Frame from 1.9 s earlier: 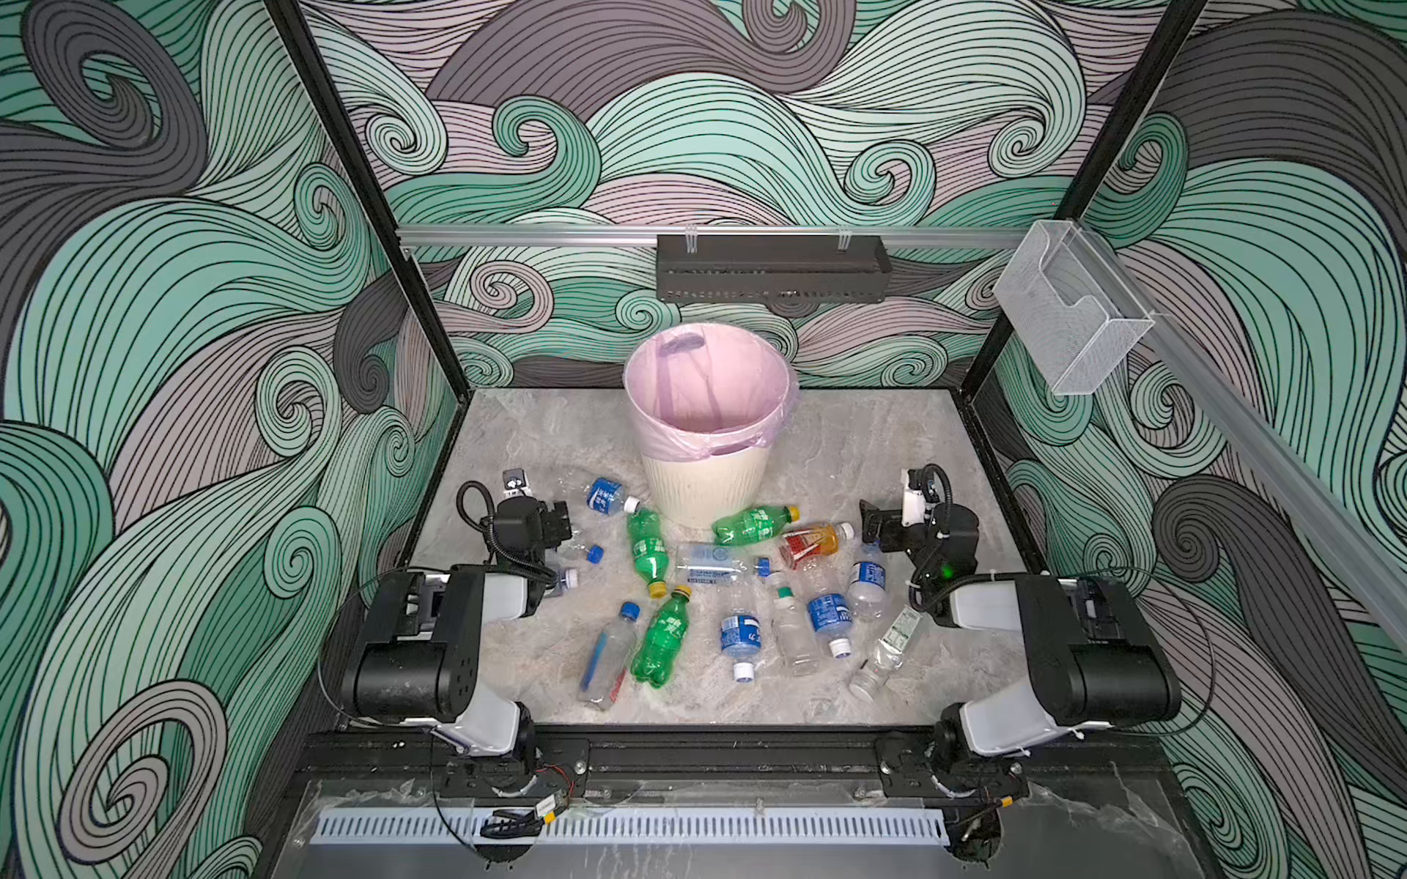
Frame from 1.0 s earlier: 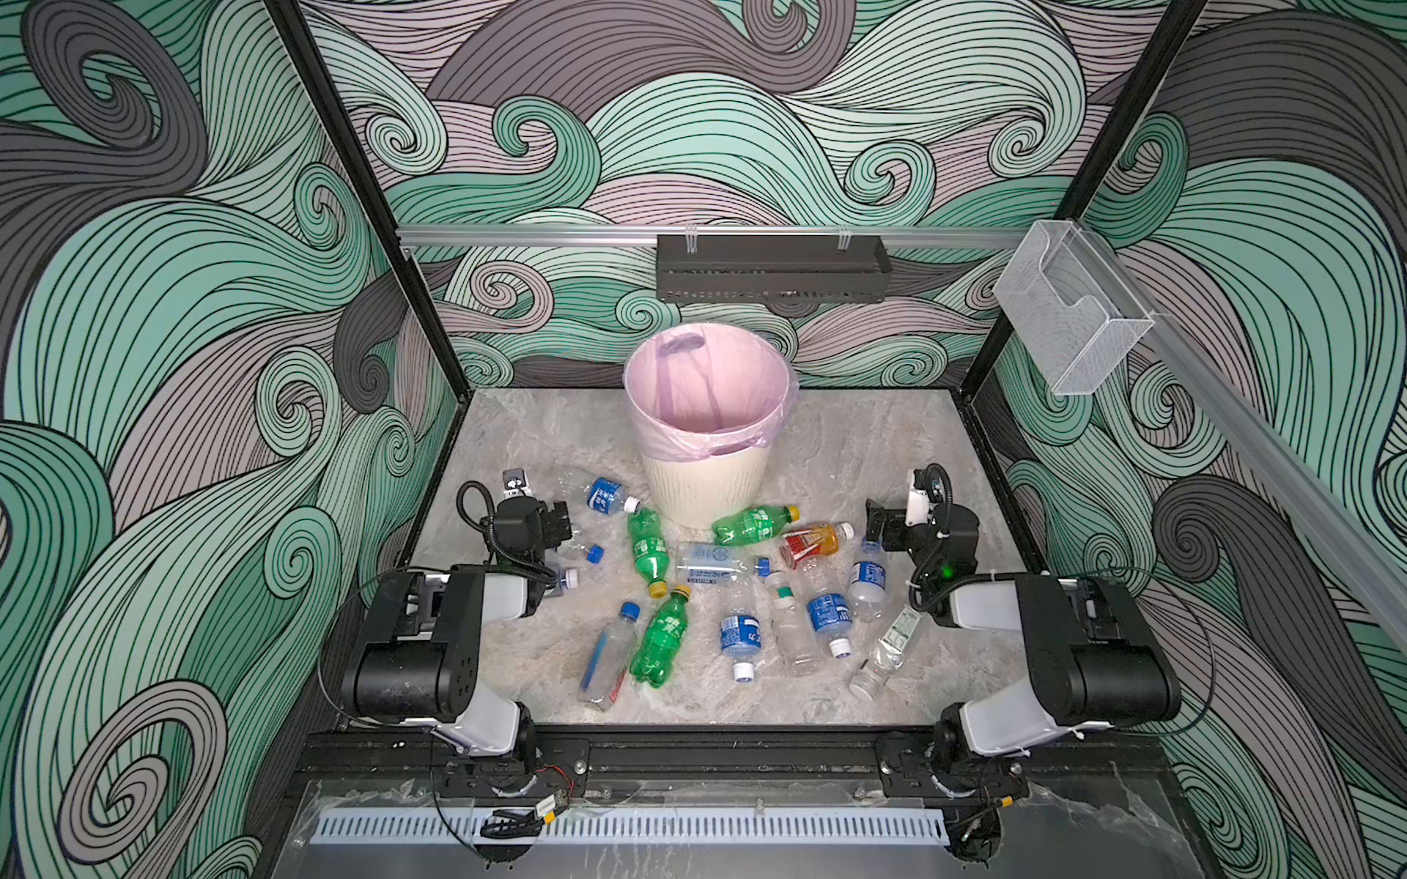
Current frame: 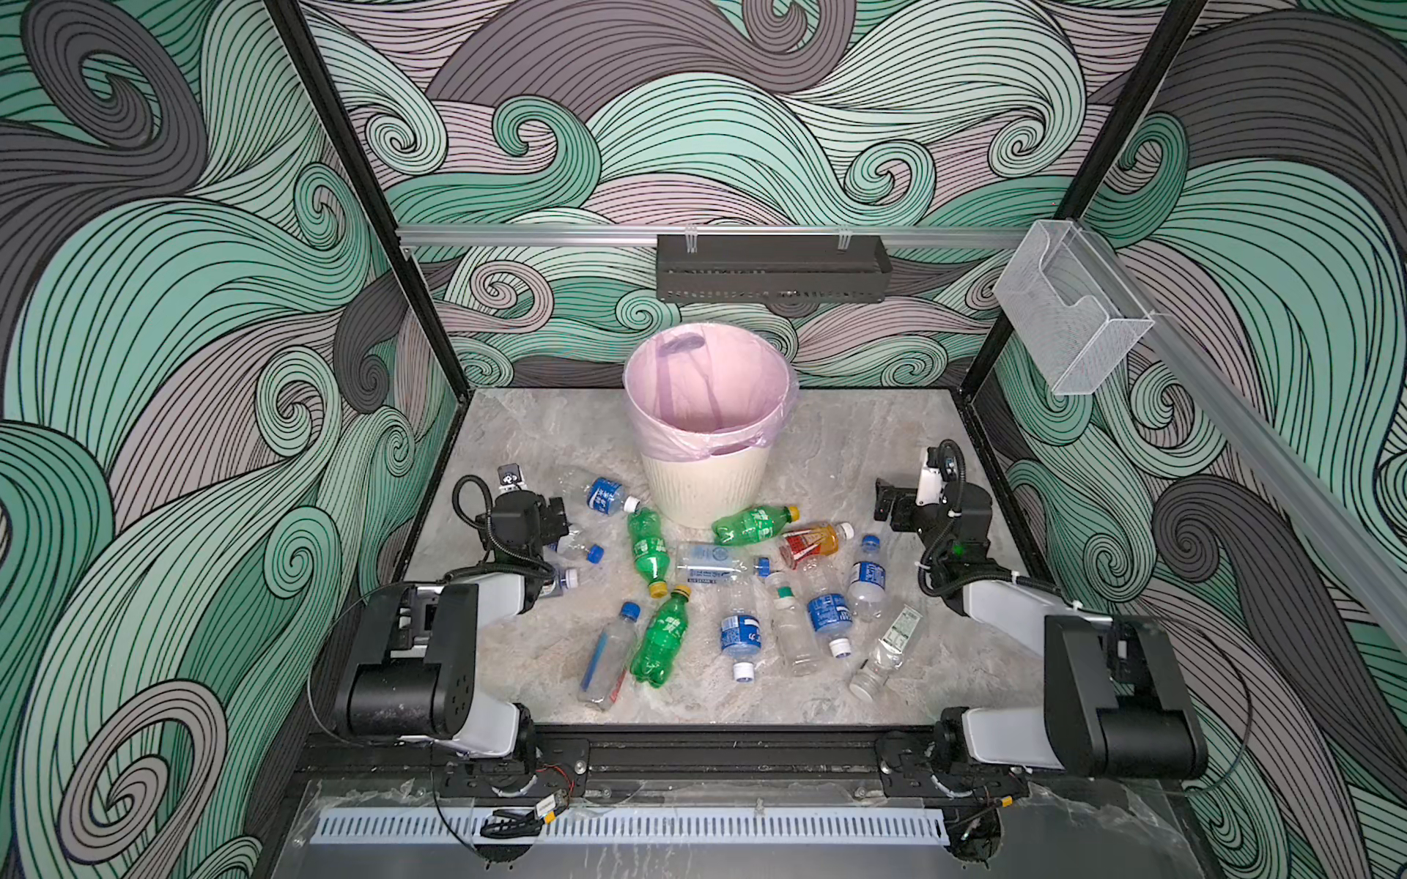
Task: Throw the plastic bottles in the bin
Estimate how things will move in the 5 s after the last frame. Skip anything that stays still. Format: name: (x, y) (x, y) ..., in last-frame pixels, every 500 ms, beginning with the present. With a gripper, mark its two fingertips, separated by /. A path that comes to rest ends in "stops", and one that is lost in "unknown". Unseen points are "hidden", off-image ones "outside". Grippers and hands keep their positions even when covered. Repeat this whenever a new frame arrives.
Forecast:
clear bottle with white-green label: (888, 650) (888, 650) (888, 650) (888, 650) (888, 650) (892, 654) (900, 637) (882, 585) (813, 433) hidden hidden
robot's left gripper: (497, 511)/(550, 500) (477, 464)/(535, 446) (477, 507)/(541, 492) (488, 528)/(551, 515) (494, 536)/(556, 523) (496, 538)/(557, 526) (498, 539)/(558, 526) (496, 543)/(556, 527) (488, 556)/(548, 533) (486, 579)/(544, 551) (482, 600)/(535, 561)
robot's right gripper: (878, 482)/(931, 484) (917, 465)/(975, 485) (904, 550)/(961, 576) (892, 604)/(938, 635) (885, 617)/(925, 645) (883, 619)/(920, 642) (890, 610)/(920, 626) (873, 543)/(898, 553) (775, 320)/(800, 325) (749, 359)/(789, 361) (798, 470)/(840, 459)

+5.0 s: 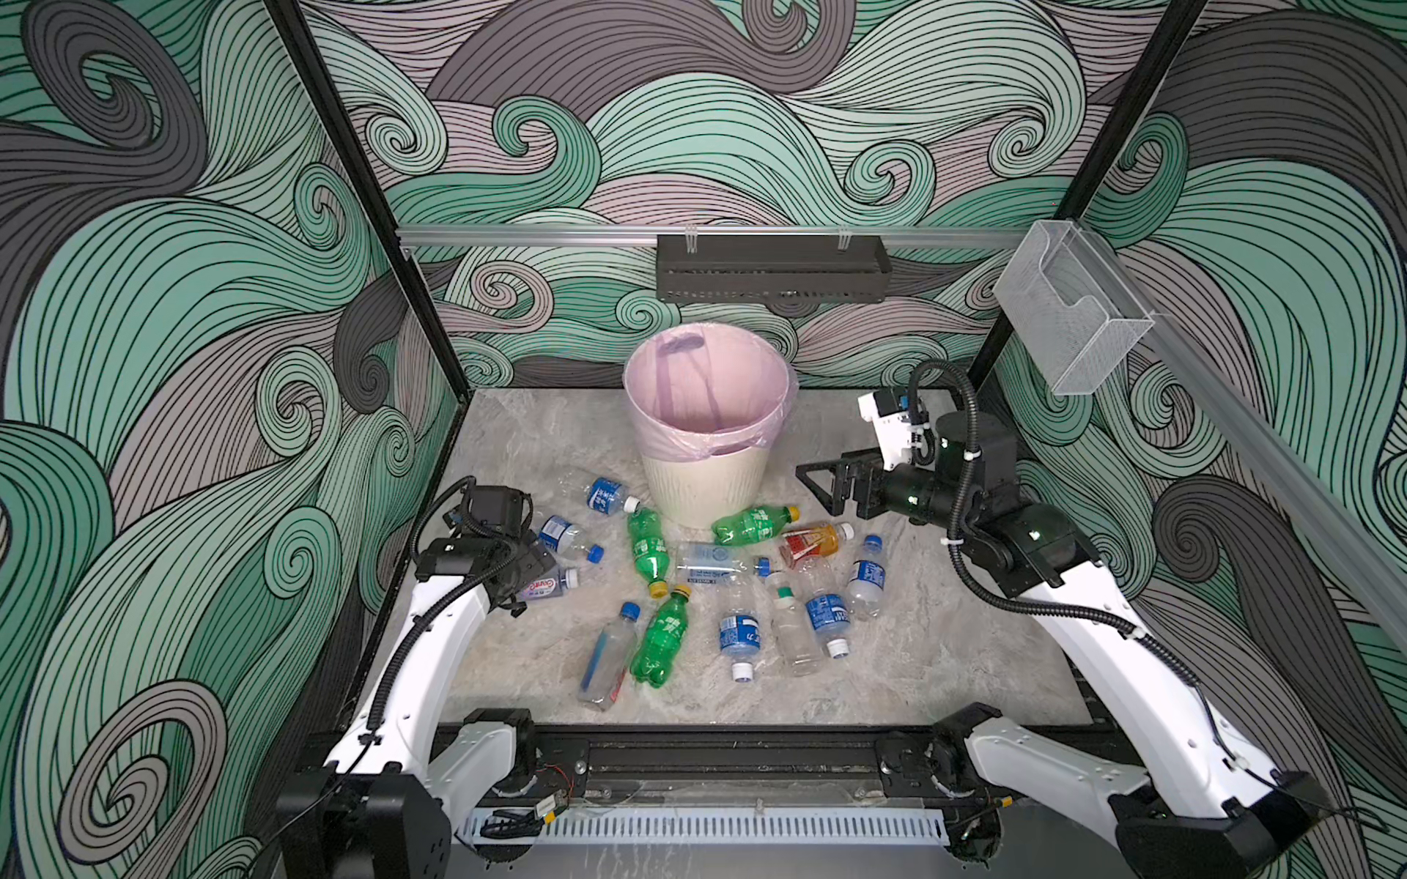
clear bottle with purple label: (525, 585) (525, 585) (525, 585) (525, 586) (522, 588) (521, 581) (519, 560) (540, 473) (651, 403) hidden hidden
robot's left gripper: (482, 600)/(535, 561) (497, 603)/(540, 557) (501, 608)/(539, 564) (509, 617)/(544, 577) (519, 607)/(535, 589) (514, 602)/(532, 585) (516, 561)/(536, 548) (538, 514)/(559, 505) (635, 304)/(680, 294) (575, 398)/(634, 391) (545, 507)/(606, 501)
robot's right gripper: (798, 470)/(840, 459) (804, 518)/(846, 505) (801, 517)/(842, 504) (802, 524)/(843, 511) (803, 525)/(843, 512) (802, 522)/(846, 512) (834, 530)/(889, 531) (854, 552)/(910, 565) (858, 556)/(913, 572) (857, 560)/(911, 577) (856, 570)/(908, 587)

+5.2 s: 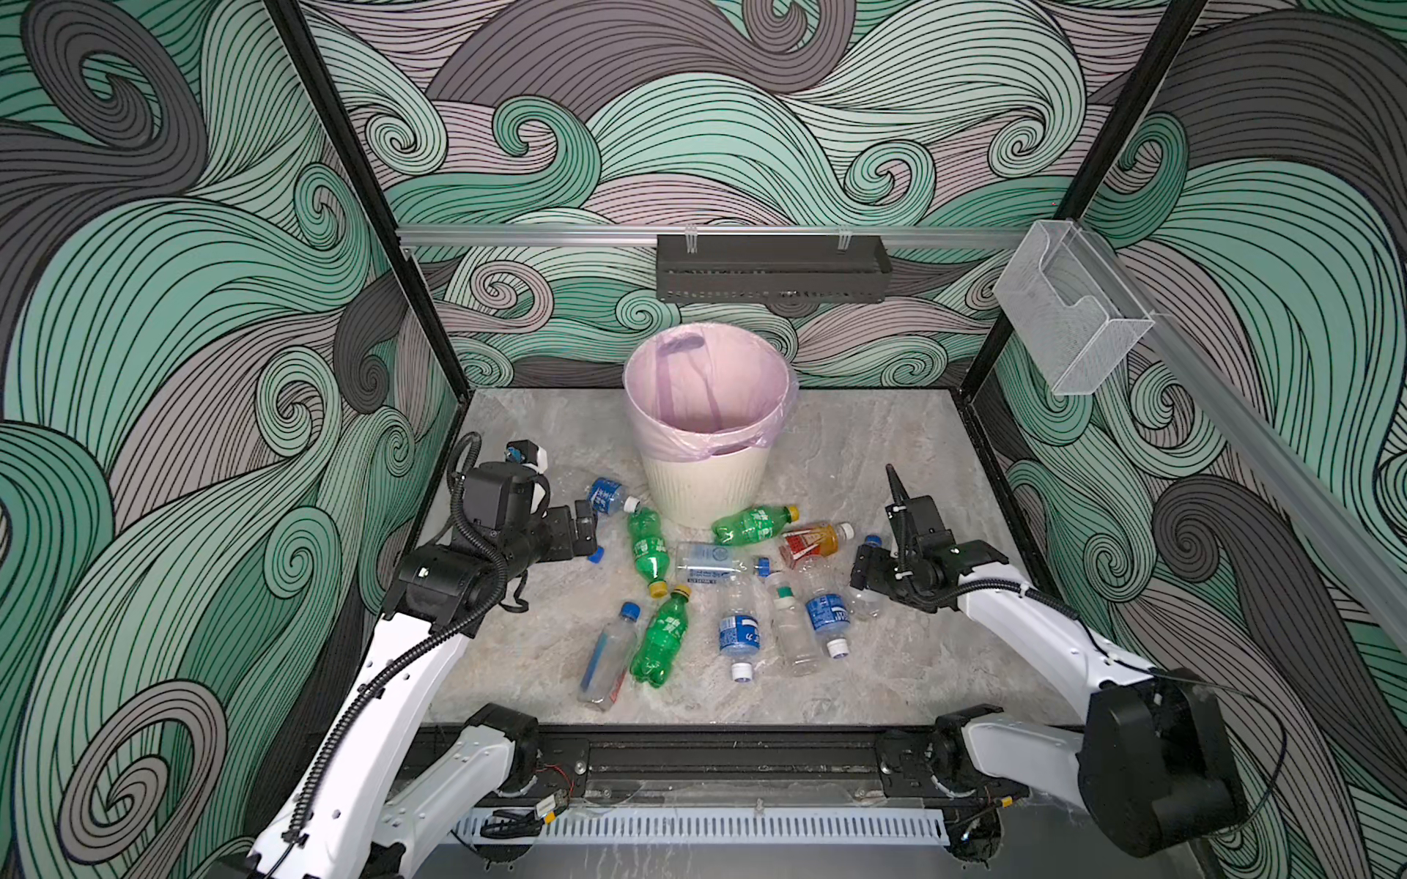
blue-label bottle with blue cap: (868, 576) (872, 575) (875, 574) (877, 552) (834, 473) (714, 389) hidden hidden hidden hidden hidden
robot's left gripper: (533, 520)/(596, 514) (529, 548)/(590, 536) (523, 549)/(584, 535) (519, 551)/(580, 534) (518, 553)/(578, 533) (518, 558)/(577, 536) (515, 568)/(573, 541) (513, 560)/(565, 530) (524, 557)/(569, 525) (537, 556)/(572, 529) (541, 564)/(567, 541)
robot's right gripper: (853, 574)/(901, 590) (850, 585)/(891, 598) (856, 581)/(886, 590) (858, 563)/(887, 570) (832, 468)/(855, 470) (740, 349)/(774, 348) (792, 455)/(833, 444) (823, 531)/(872, 527) (827, 539)/(877, 538) stops

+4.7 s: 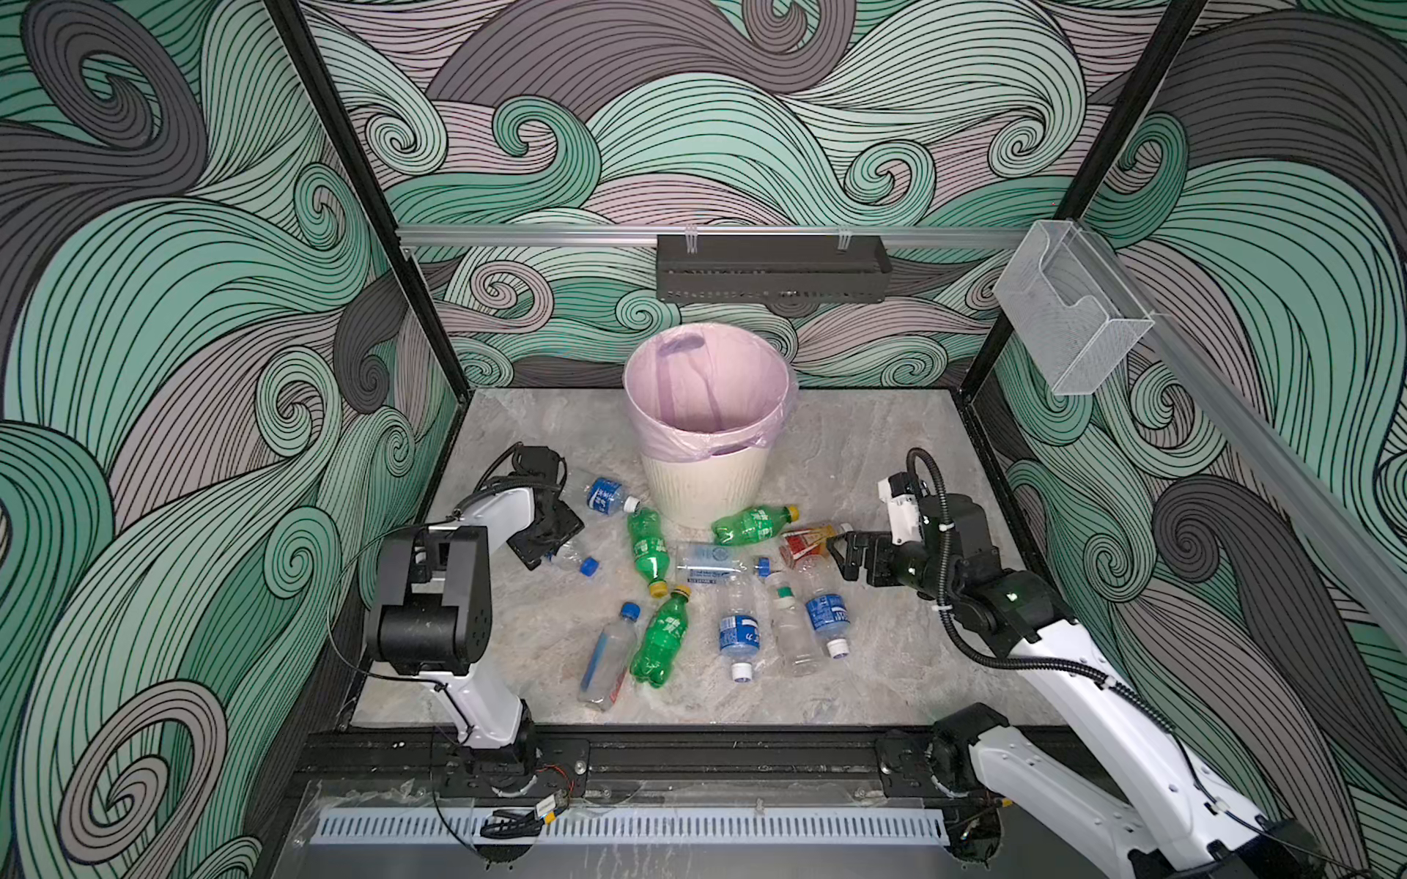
blue-label bottle with blue cap: (558, 543) (553, 547) (545, 540) (601, 498) (658, 457) (705, 431) stops
blue-label bottle with white cap: (827, 609) (827, 609) (827, 609) (827, 609) (827, 609) (827, 609) (827, 609) (829, 609) (836, 603) (842, 580) (812, 484)
robot's left gripper: (539, 559)/(570, 533) (536, 555)/(562, 534) (525, 547)/(554, 528) (557, 452)/(584, 437) (650, 341)/(689, 324) (579, 451)/(633, 442) (555, 547)/(611, 533) (553, 561)/(608, 544) stops
robot's right gripper: (829, 543)/(879, 543) (830, 545)/(882, 545) (836, 549)/(890, 551) (834, 556)/(888, 560) (832, 561)/(885, 567) (825, 571)/(872, 577) (811, 582)/(854, 588) (804, 592)/(841, 598) (815, 590)/(845, 594) (822, 575)/(851, 578) (801, 478)/(825, 481)

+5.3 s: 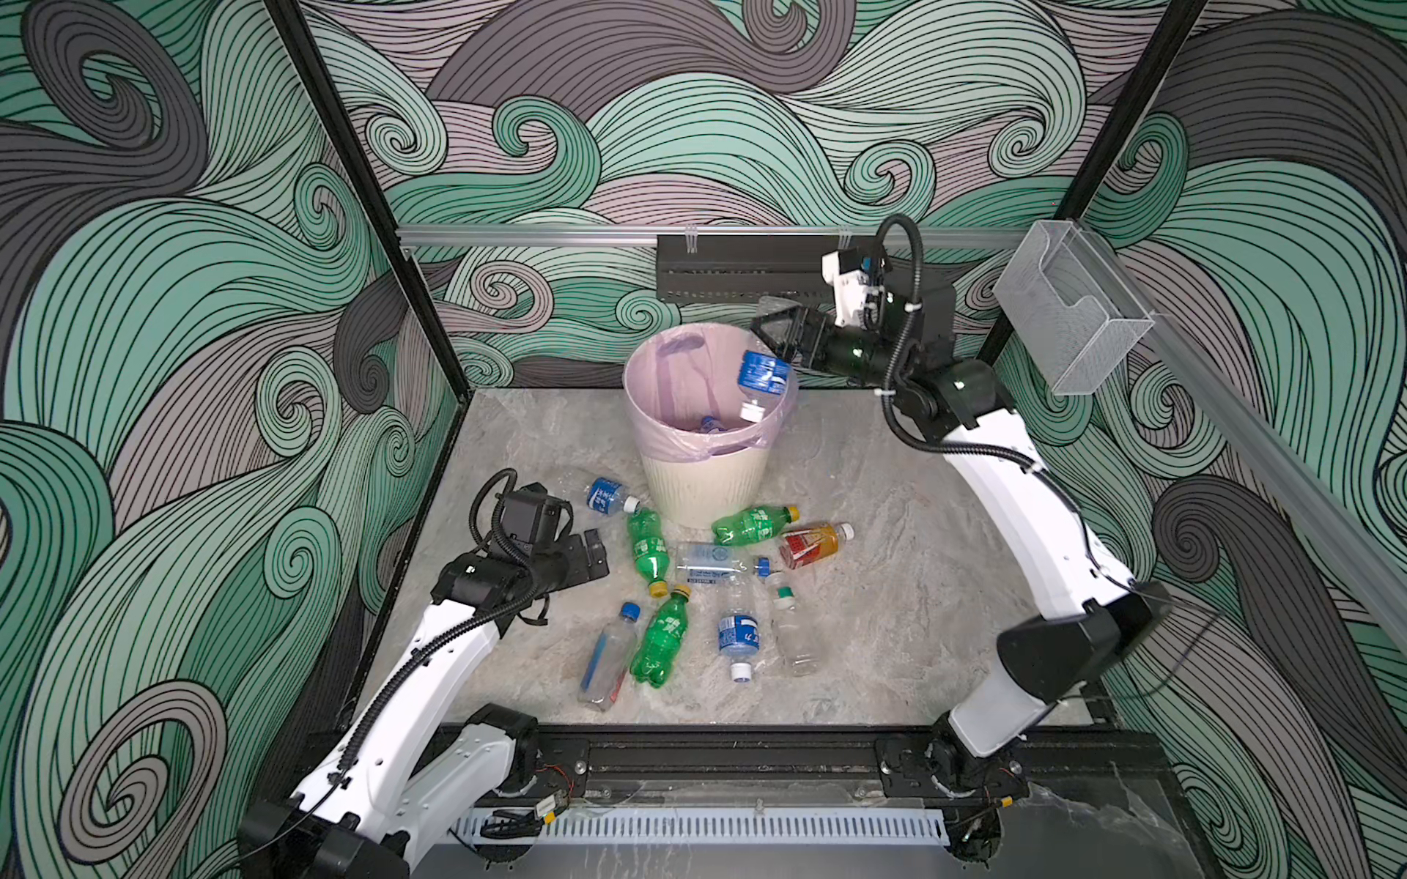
blue-label bottle with white cap: (765, 365) (703, 424) stops
square clear bottle with blue cap: (609, 657) (609, 657) (609, 657) (609, 657) (609, 658) (600, 662) (597, 649) (593, 598) (624, 493) (716, 393) (712, 435)
robot's left gripper: (548, 568)/(604, 551) (559, 589)/(613, 571) (571, 608)/(621, 585) (577, 634)/(628, 612) (584, 655)/(632, 636) (585, 666)/(626, 650) (587, 653)/(617, 642) (574, 616)/(603, 606) (607, 469)/(637, 461) (633, 363)/(680, 345) (565, 499)/(616, 482)
robot's right gripper: (755, 325)/(786, 336) (769, 387)/(808, 393) (816, 500)/(860, 506) (822, 517)/(868, 526) (824, 519)/(870, 531) (826, 522)/(872, 537) (834, 525)/(882, 543) (839, 528)/(886, 546) (842, 542)/(891, 559) (845, 560)/(896, 573) (814, 582)/(861, 584)

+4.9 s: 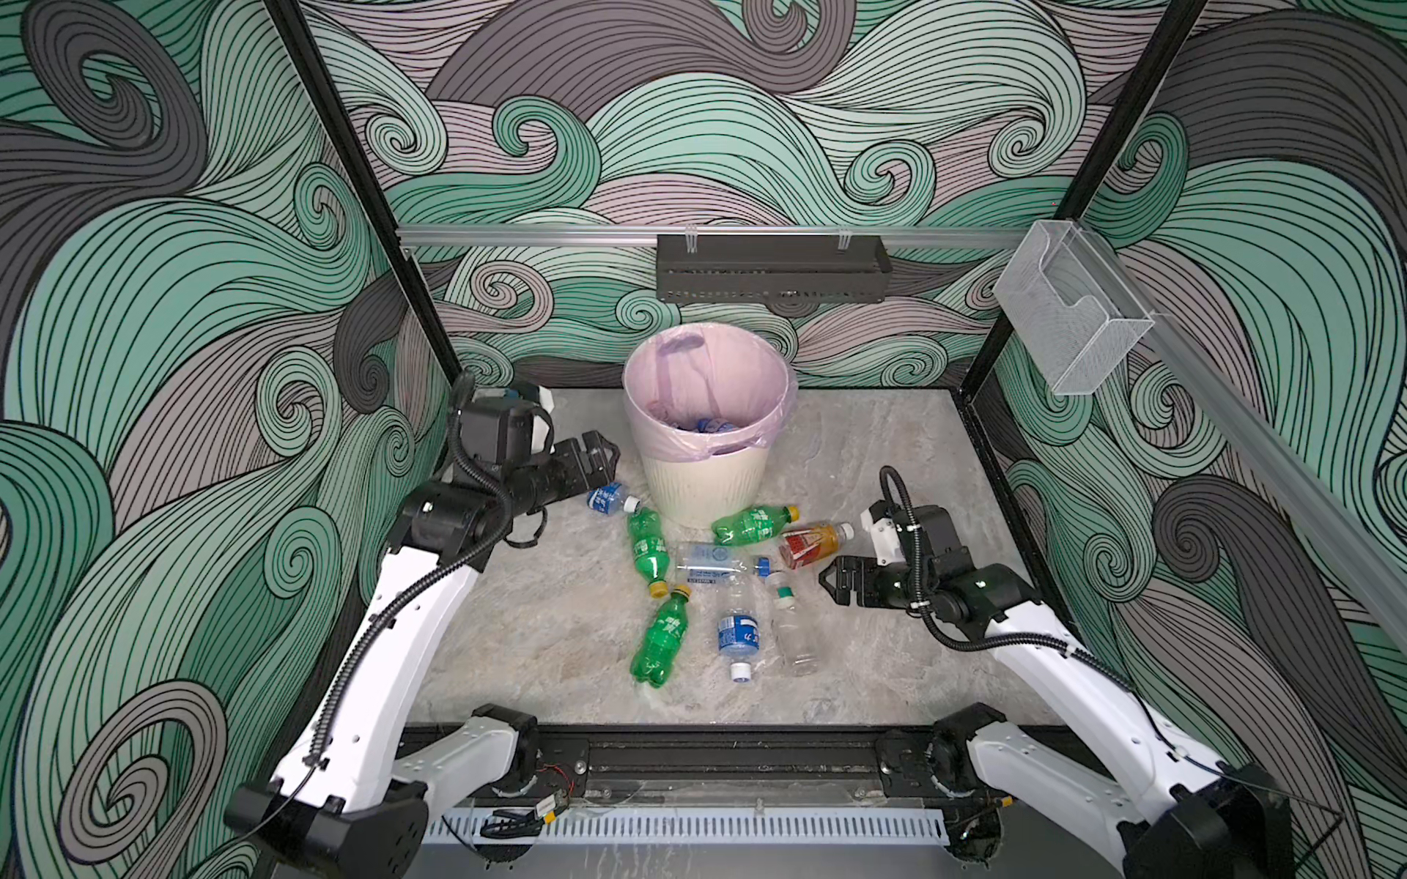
clear bottle with green neck band: (791, 631) (791, 631) (791, 631) (793, 626) (798, 615) (810, 533) (759, 346) (708, 397) (689, 419) stops
robot's left gripper: (569, 469)/(620, 452) (558, 570)/(608, 551) (557, 582)/(606, 561) (554, 585)/(604, 564) (553, 591)/(603, 570) (558, 585)/(607, 565) (571, 577)/(618, 556) (570, 571)/(617, 555) (590, 581)/(635, 567) (621, 612)/(668, 611) (641, 633)/(686, 640)
robot's right gripper: (821, 579)/(869, 583) (790, 601)/(835, 598) (770, 628)/(815, 620) (776, 629)/(812, 623) (781, 616)/(810, 610) (806, 567)/(832, 569) (730, 314)/(776, 316) (763, 409)/(809, 402) (814, 512)/(866, 511) (819, 534)/(871, 537) (819, 545)/(870, 549)

